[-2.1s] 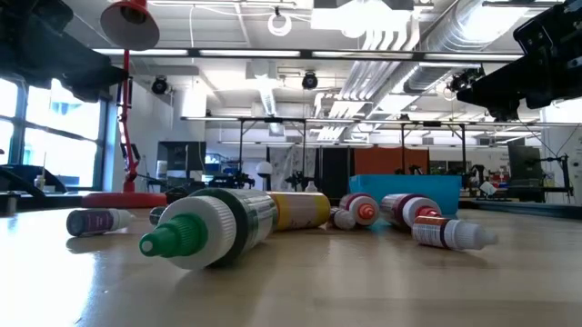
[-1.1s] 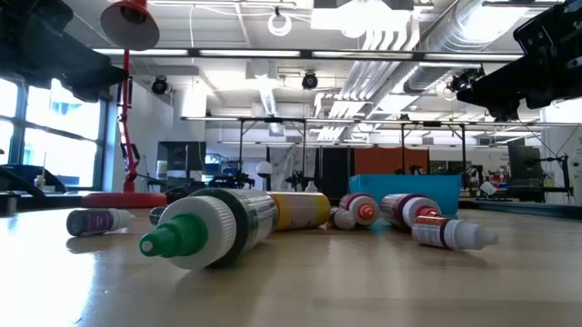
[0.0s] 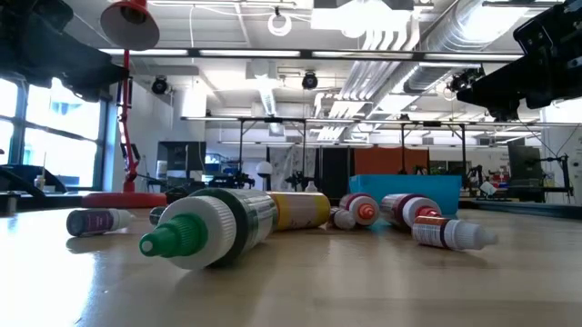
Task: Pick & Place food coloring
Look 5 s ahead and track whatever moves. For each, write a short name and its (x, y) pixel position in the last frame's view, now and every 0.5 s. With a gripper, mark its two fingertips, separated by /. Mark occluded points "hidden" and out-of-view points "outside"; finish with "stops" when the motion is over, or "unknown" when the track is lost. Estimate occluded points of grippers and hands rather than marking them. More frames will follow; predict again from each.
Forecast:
robot's left gripper: (128, 75)/(112, 63) (125, 58)/(104, 43) (141, 35)/(140, 20) (152, 32)/(153, 23) (157, 75)/(157, 64) (158, 136)/(160, 128) (169, 144)/(172, 139) (177, 150)/(181, 146) stops
robot's right gripper: (471, 89)/(458, 96) (471, 89)/(458, 96) (471, 89)/(458, 96) (471, 88)/(458, 96) (466, 78)/(455, 85) (462, 65)/(452, 72) outside/(455, 11) (409, 49)/(408, 59) (404, 78)/(408, 87) (389, 31)/(382, 45) (425, 100)/(388, 104)

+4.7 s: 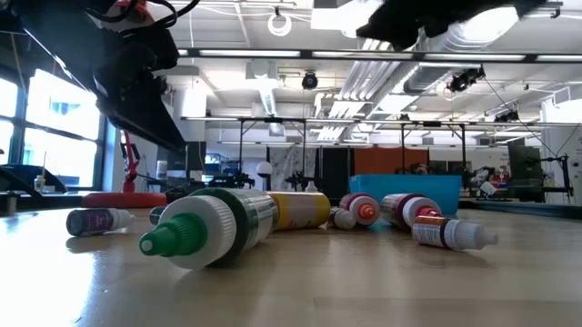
dark red food coloring bottle: (408, 212) (408, 212) (414, 211) (412, 211) (413, 210) (396, 208) (391, 144) (405, 108) (430, 179) hidden hidden
red food coloring bottle: (360, 209) (360, 209) (360, 209) (360, 209) (360, 209) (353, 209) (351, 209) (348, 209) stops
yellow food coloring bottle: (293, 211) (293, 211) (293, 211) (293, 211) (293, 211) (289, 211) (279, 210) stops
small white-capped bottle: (340, 218) (340, 218) (340, 218) (340, 218) (340, 218) (332, 217) (319, 216) (311, 215) stops
robot's left gripper: (179, 147)/(183, 144) (178, 148)/(181, 145) (178, 149)/(181, 145) (177, 150)/(179, 146) (177, 150)/(179, 146) (177, 150)/(179, 146) (179, 148)/(182, 144) (185, 143)/(189, 137) stops
robot's right gripper: (367, 30)/(355, 40) (458, 160)/(406, 155) (439, 216)/(397, 208) (434, 234)/(397, 229) (426, 233)/(395, 230) (410, 232)/(387, 229) (358, 140)/(345, 139) (367, 45)/(370, 46) (411, 85)/(416, 87) (400, 83)/(403, 83) (377, 107)/(381, 103)

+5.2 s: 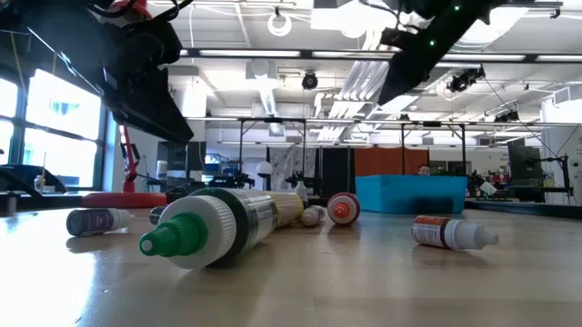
dark red food coloring bottle: hidden hidden hidden hidden hidden hidden hidden hidden (392, 176) (374, 145) (371, 104)
robot's right gripper: (380, 108)/(382, 107) (394, 166)/(393, 163) (392, 163)/(391, 160) (400, 171)/(398, 168) (415, 198)/(408, 194) (397, 184)/(389, 181) (433, 195)/(423, 196) (434, 216)/(421, 215) (388, 190)/(383, 189) (350, 143)/(347, 146) (357, 93)/(360, 97)

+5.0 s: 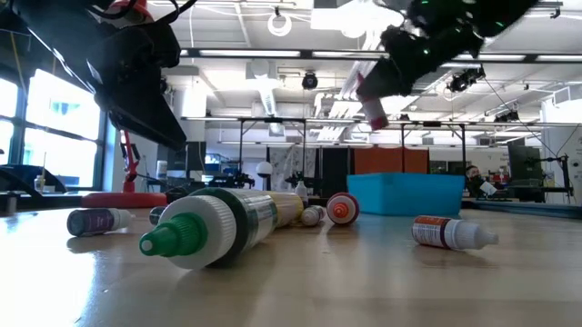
dark red food coloring bottle: (371, 104) (402, 143) (427, 160) hidden hidden hidden hidden (406, 185) stops
robot's right gripper: (357, 93)/(360, 97) (387, 127)/(395, 132) (414, 144)/(425, 146) (412, 150)/(422, 152) (392, 170)/(403, 172) (392, 175)/(406, 176) (390, 172)/(406, 173) (393, 150)/(408, 150) (359, 111)/(364, 112) (361, 86)/(343, 93) (347, 165)/(323, 163)

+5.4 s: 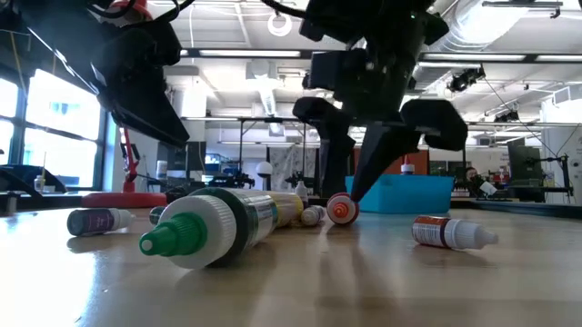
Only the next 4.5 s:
red food coloring bottle: (344, 208) (352, 208) (356, 208) (363, 208) (361, 200) (372, 179) (397, 154) (423, 129) (423, 150) (424, 171)
robot's right gripper: (350, 197)/(323, 187) (356, 221)/(326, 211) (356, 224)/(324, 211) (357, 223)/(333, 214) (354, 222)/(334, 214) (320, 114)/(315, 107) (375, 69)/(380, 71) (411, 112)/(419, 113) (413, 135)/(422, 135) (413, 153)/(422, 153)

